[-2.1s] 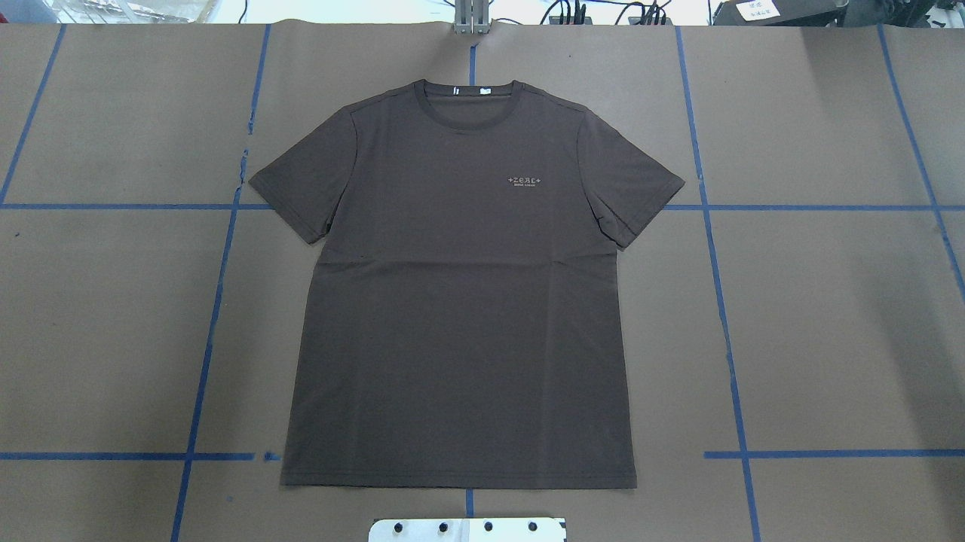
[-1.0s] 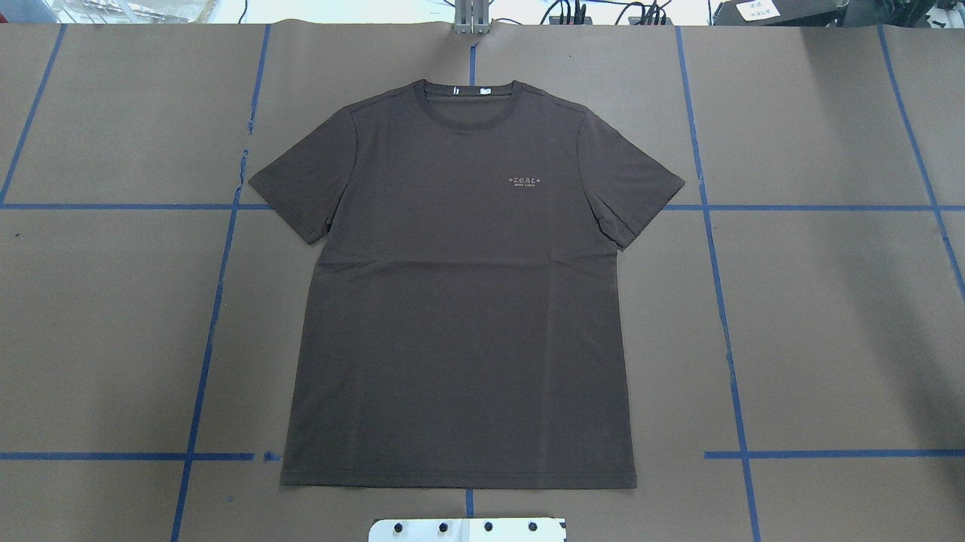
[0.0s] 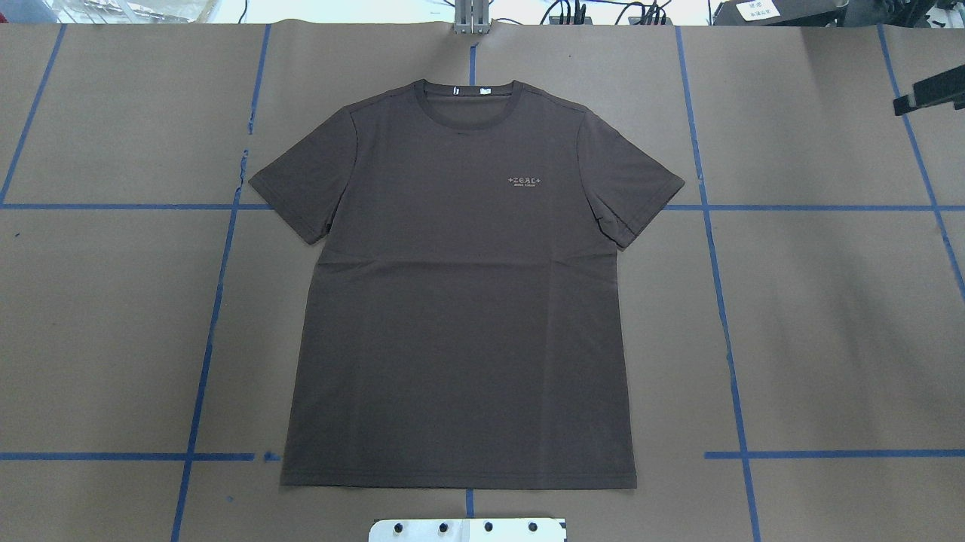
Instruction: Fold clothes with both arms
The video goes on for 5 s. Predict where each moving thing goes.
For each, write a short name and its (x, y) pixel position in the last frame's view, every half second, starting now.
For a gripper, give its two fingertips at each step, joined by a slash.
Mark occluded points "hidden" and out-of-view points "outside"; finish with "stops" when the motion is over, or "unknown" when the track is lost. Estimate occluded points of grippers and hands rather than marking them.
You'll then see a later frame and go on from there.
robot's right gripper: (889, 107)/(943, 102) (711, 109)/(757, 116) (662, 159)/(699, 164) (659, 174)/(692, 177) (660, 176)/(693, 179) (660, 177)/(692, 180) (661, 177)/(691, 180) (659, 177)/(687, 179) (662, 174)/(675, 176) (657, 163)/(658, 163) (592, 149)/(593, 149)

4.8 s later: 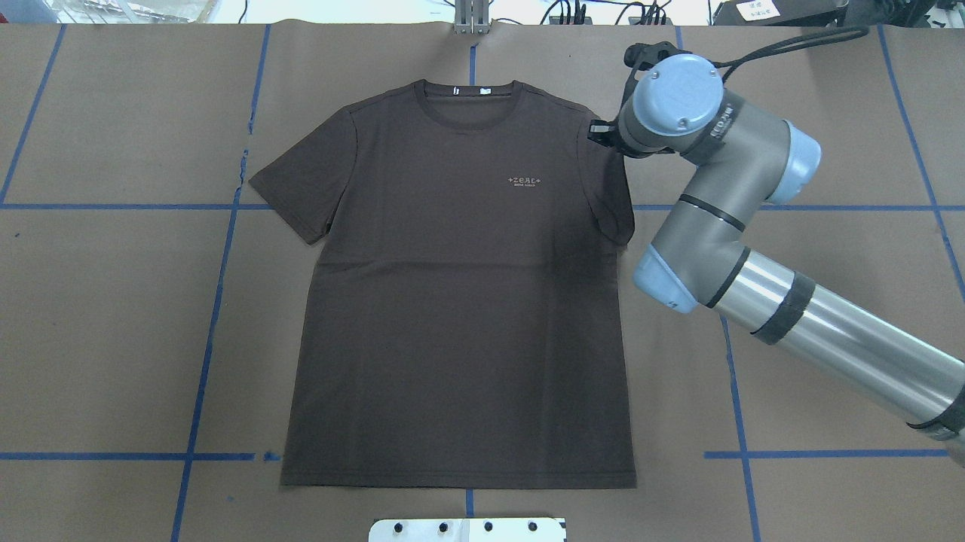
robot's left gripper: outside outside outside (3, 63)/(55, 94) (171, 121)/(221, 132) (225, 134)/(247, 134) (241, 155)/(260, 155) (253, 170)/(272, 170) (249, 173)/(268, 173) stops
robot's right gripper: (619, 148)/(621, 148) (566, 151)/(568, 151) (533, 139)/(572, 146) (553, 106)/(610, 112) (659, 93)/(719, 90) (686, 99)/(746, 92) (688, 100)/(748, 94) (690, 102)/(750, 95) (693, 104)/(753, 98) stops

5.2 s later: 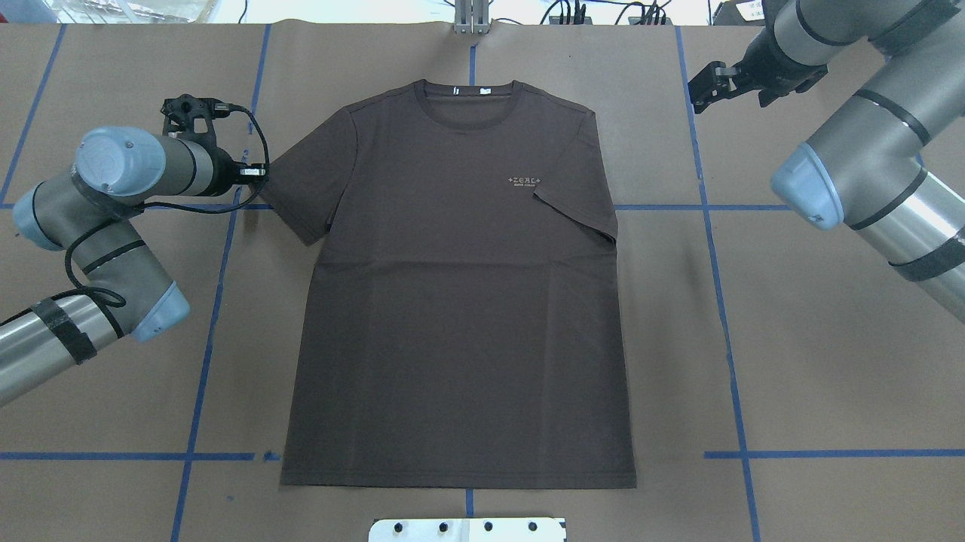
robot's left gripper: (249, 176)/(264, 176) (257, 176)/(259, 176) (279, 163)/(280, 163) (335, 146)/(336, 146) (368, 150)/(369, 150) (373, 154)/(383, 154) (342, 168)/(395, 171) (335, 242)/(391, 247) (314, 343)/(369, 344) (304, 437)/(341, 432) (281, 457)/(309, 453)
robot's right gripper: (697, 108)/(757, 102) (699, 110)/(759, 104) (699, 110)/(759, 104) (699, 110)/(759, 104) (699, 110)/(759, 104) (699, 110)/(759, 104) (669, 142)/(729, 141) (616, 245)/(674, 254) (615, 375)/(675, 386) (618, 432)/(675, 444) (615, 439)/(673, 450)

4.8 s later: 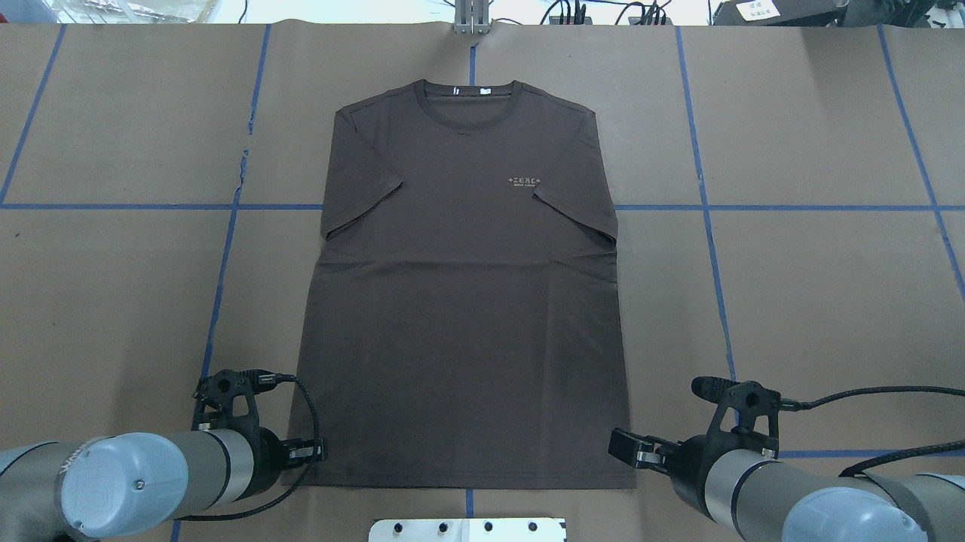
robot's left gripper: (290, 453)/(318, 449) (276, 464)/(304, 461) (276, 471)/(303, 468) (278, 473)/(303, 470) (282, 480)/(304, 477) (296, 483)/(297, 483) (301, 482)/(302, 482) stops
robot's right gripper: (616, 437)/(674, 449) (615, 439)/(673, 450) (615, 439)/(673, 450) (615, 438)/(673, 450) (614, 438)/(672, 450) (614, 440)/(671, 451) (620, 463)/(669, 476) (619, 477)/(662, 489) (612, 478)/(651, 490) (613, 472)/(649, 482) (610, 471)/(644, 480)

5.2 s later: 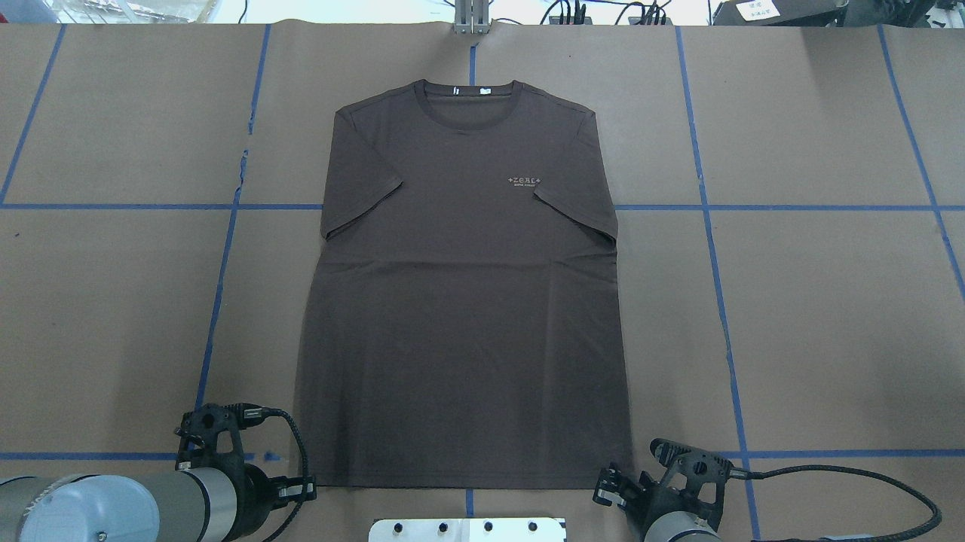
dark brown T-shirt: (464, 295) (464, 295) (464, 295) (466, 298) (461, 361) (459, 342) (459, 312) (458, 283) (460, 276) stops
robot's left gripper: (306, 484)/(307, 484) (308, 485)/(309, 485) (309, 485)/(309, 485) (308, 488)/(309, 488) (253, 537)/(254, 536) (229, 509)/(230, 509) (272, 344)/(272, 344) (283, 227)/(284, 227) (302, 191)/(302, 191) (312, 192)/(312, 192) (314, 193)/(314, 193)
robot's right gripper: (611, 469)/(640, 477) (620, 468)/(621, 468) (625, 464)/(625, 464) (636, 467)/(636, 467) (682, 515)/(682, 515) (702, 472)/(702, 472) (674, 360)/(674, 360) (646, 267)/(646, 267) (626, 219)/(626, 219) (615, 217)/(615, 217) (615, 218)/(615, 218)

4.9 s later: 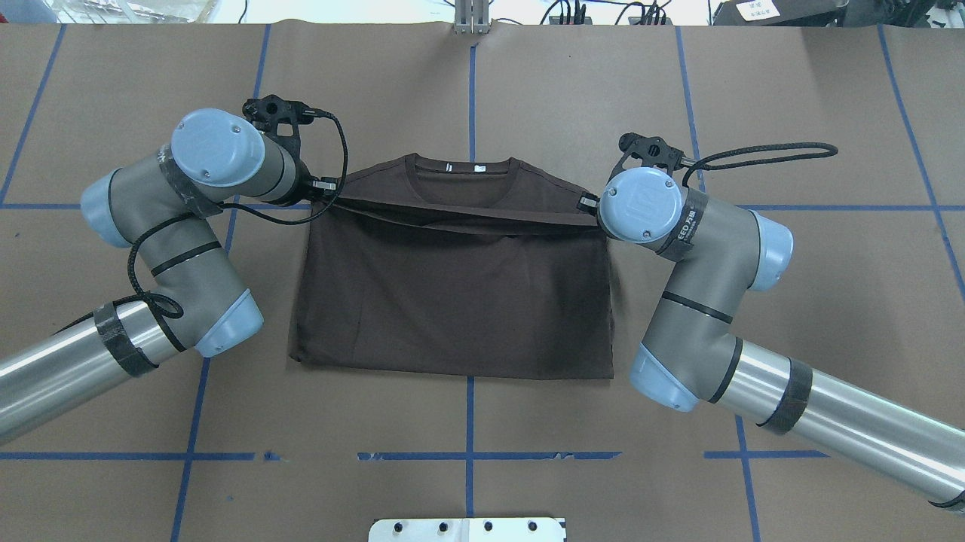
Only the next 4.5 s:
dark brown T-shirt: (457, 271) (457, 271) (457, 271) (457, 271) (457, 271) (457, 271) (442, 261) (423, 247) (385, 204) (360, 180)
robot's left gripper: (314, 193)/(314, 194) (288, 191)/(321, 199) (259, 250)/(311, 264) (263, 304)/(303, 313) (284, 334)/(315, 339) (299, 344)/(308, 345) (295, 332)/(297, 332) (254, 222)/(255, 223) (252, 94)/(254, 94) (241, 58)/(247, 60)
robot's right gripper: (615, 218)/(615, 218) (605, 204)/(629, 209) (593, 199)/(649, 207) (593, 198)/(650, 206) (594, 198)/(650, 206) (594, 198)/(651, 206) (595, 198)/(652, 206) (595, 198)/(651, 206) (595, 196)/(652, 204) (585, 196)/(641, 204)

